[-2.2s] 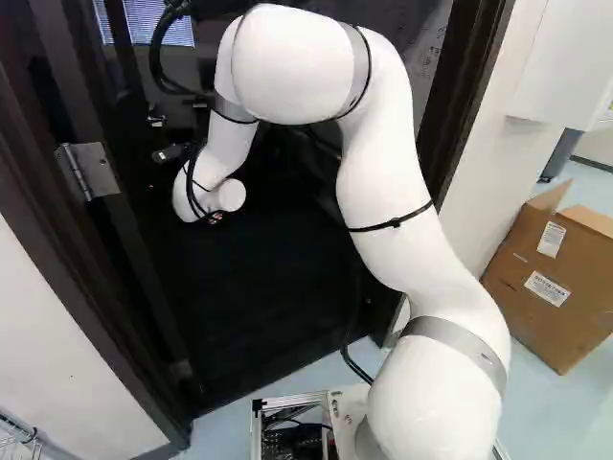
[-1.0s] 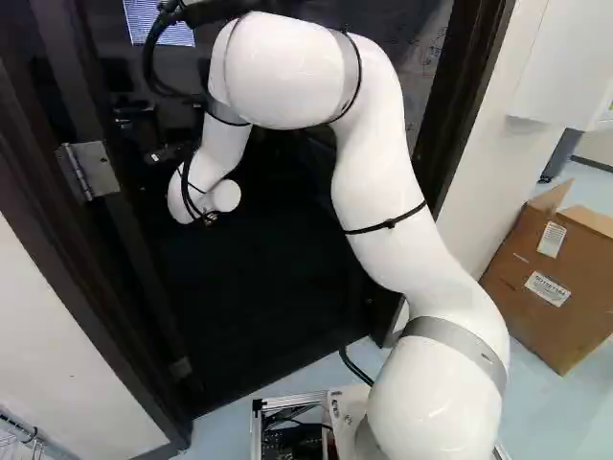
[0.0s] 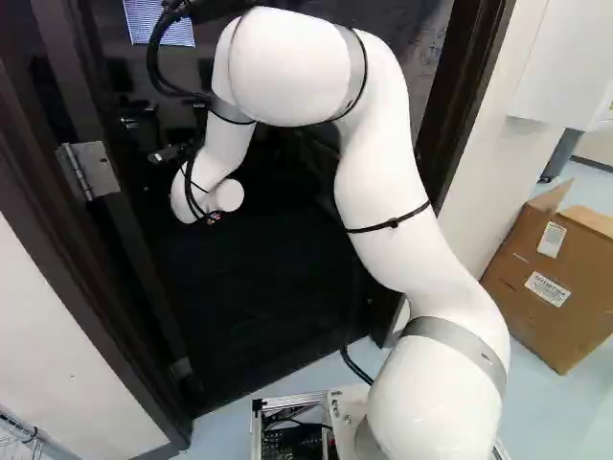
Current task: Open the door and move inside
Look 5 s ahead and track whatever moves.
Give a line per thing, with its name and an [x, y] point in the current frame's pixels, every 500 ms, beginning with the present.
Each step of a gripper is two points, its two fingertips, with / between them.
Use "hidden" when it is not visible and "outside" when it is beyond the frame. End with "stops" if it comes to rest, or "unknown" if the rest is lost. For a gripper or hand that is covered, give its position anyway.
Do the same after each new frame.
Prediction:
robot's right gripper: [147, 188]/[185, 172] [157, 187]/[194, 172] [174, 184]/[210, 170] [190, 182]/[225, 170] [205, 182]/[240, 170] [220, 183]/[255, 172] [235, 184]/[270, 174] [250, 185]/[285, 176] [265, 186]/[300, 178] [280, 187]/[316, 180] [295, 190]/[333, 184]

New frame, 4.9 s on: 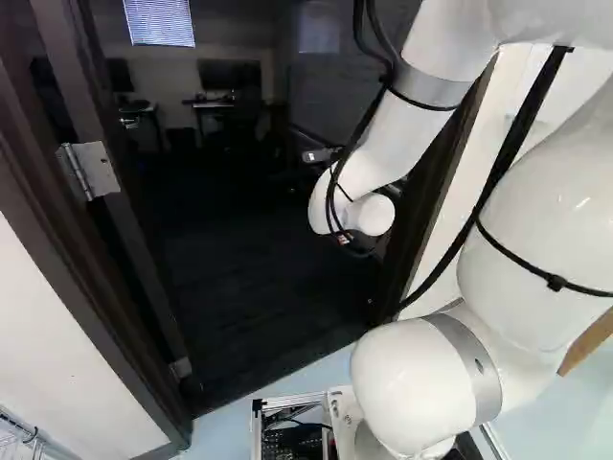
dark brown door: [114, 161] [114, 161] [114, 161] [114, 161] [104, 165] [98, 168] [94, 172] [106, 174] [128, 175] [146, 178] [153, 184]
robot's right gripper: [292, 189]/[329, 183] [308, 193]/[346, 188] [315, 194]/[354, 190] stops

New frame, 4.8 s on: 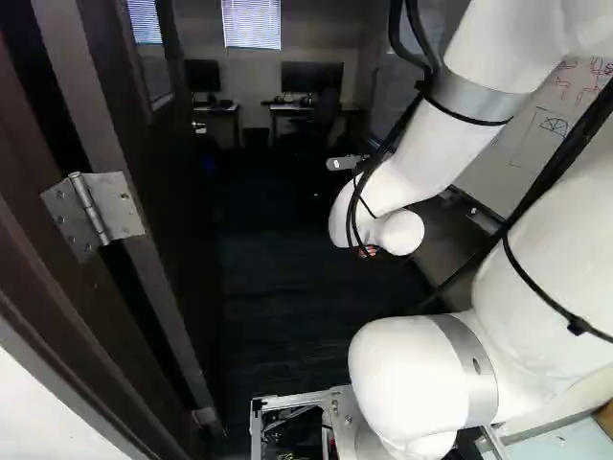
dark brown door: [157, 179] [146, 190] [132, 203] [115, 218] [93, 235] [69, 254] [47, 277] [30, 307] [23, 347] [20, 387] [16, 421]

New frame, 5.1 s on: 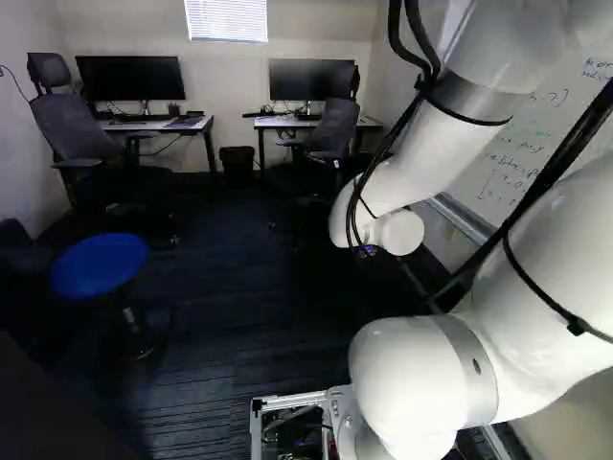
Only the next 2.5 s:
dark brown door: [15, 427] [11, 447] stops
robot's right gripper: [315, 194]/[354, 190] [315, 194]/[354, 190] [315, 194]/[354, 190] [315, 195]/[355, 191] [316, 201]/[356, 198] [317, 208]/[358, 206]

